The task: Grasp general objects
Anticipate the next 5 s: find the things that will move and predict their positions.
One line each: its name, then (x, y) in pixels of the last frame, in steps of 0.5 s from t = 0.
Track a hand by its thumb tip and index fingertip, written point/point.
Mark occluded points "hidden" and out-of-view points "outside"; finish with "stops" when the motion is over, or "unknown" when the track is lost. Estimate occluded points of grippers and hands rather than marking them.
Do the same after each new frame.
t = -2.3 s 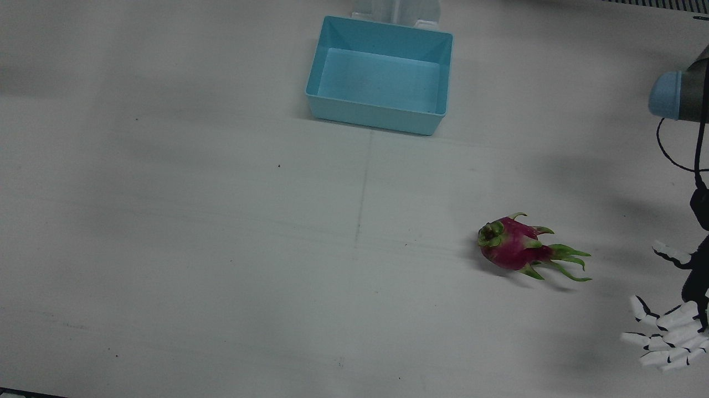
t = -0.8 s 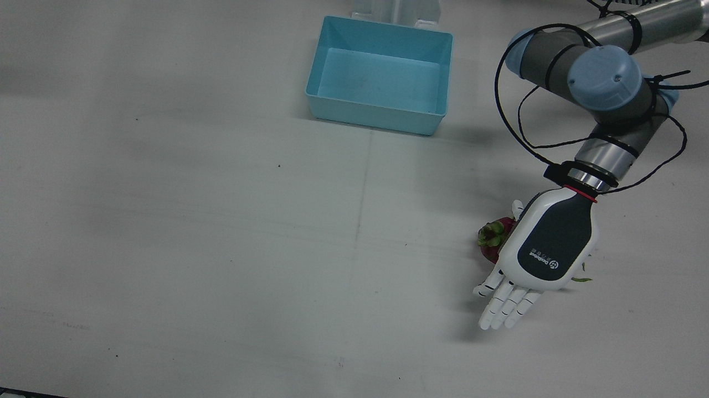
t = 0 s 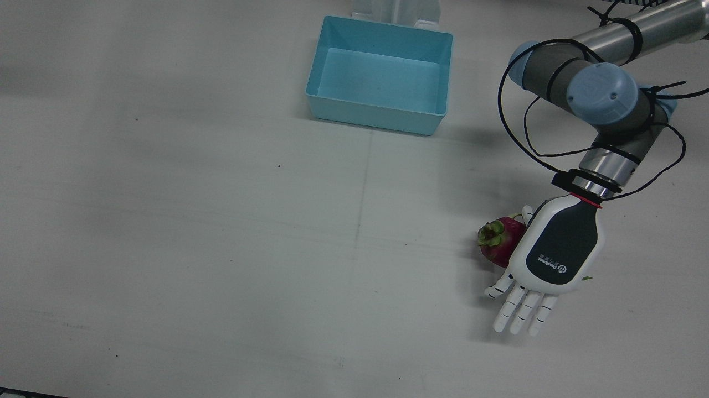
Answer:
pink dragon fruit: (521, 244) (519, 241) (518, 239) (521, 237) (525, 235) stops
white five-fingered robot hand: (526, 208)/(487, 294) (522, 208)/(487, 286) (519, 208)/(487, 277) (516, 206)/(484, 268) (515, 204)/(478, 258) (513, 200)/(474, 250) (508, 187)/(479, 261) (510, 184)/(482, 273) (515, 185)/(488, 274) (520, 188)/(495, 271) (525, 191)/(503, 268)

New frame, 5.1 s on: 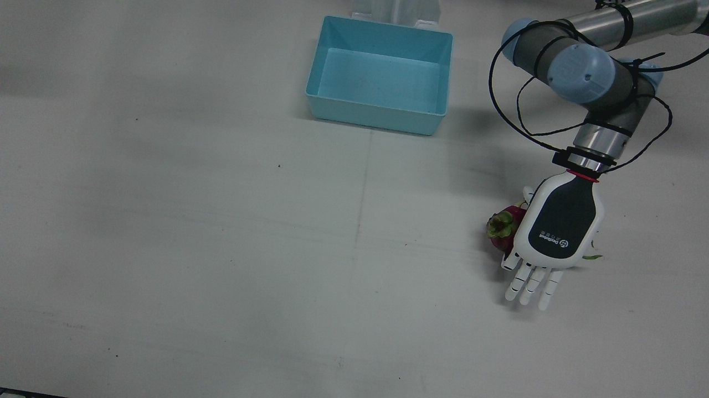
pink dragon fruit: (530, 233) (530, 229) (530, 230) (531, 233) (512, 218) (491, 201) (464, 171) (436, 142) (409, 113) (395, 76) (380, 40)
white five-fingered robot hand: (526, 191)/(505, 268) (530, 199)/(503, 264) (533, 203)/(502, 260) (535, 207)/(502, 257) (517, 191)/(478, 242) (498, 174)/(453, 224) (471, 146)/(423, 192) (444, 117)/(393, 159) (418, 88)/(363, 126) (404, 52)/(345, 86) (390, 17)/(327, 47)

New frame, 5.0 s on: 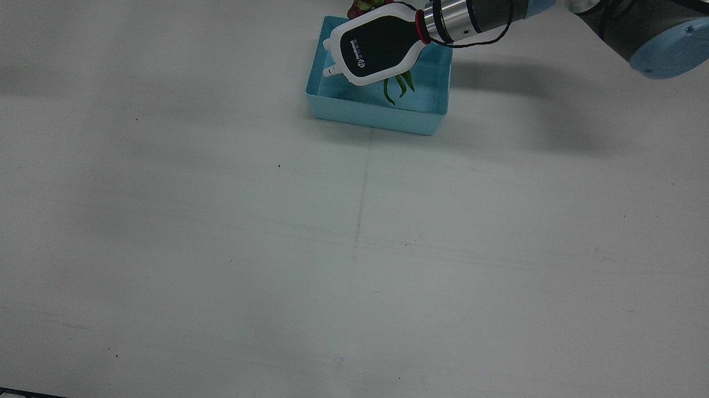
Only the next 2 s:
pink dragon fruit: (380, 39) (379, 50) (378, 61) (380, 69) (385, 72)
white five-fingered robot hand: (390, 15)/(327, 45) (391, 28)/(330, 57) (392, 40)/(334, 69) (457, 117)/(414, 154) (606, 276)/(594, 338)

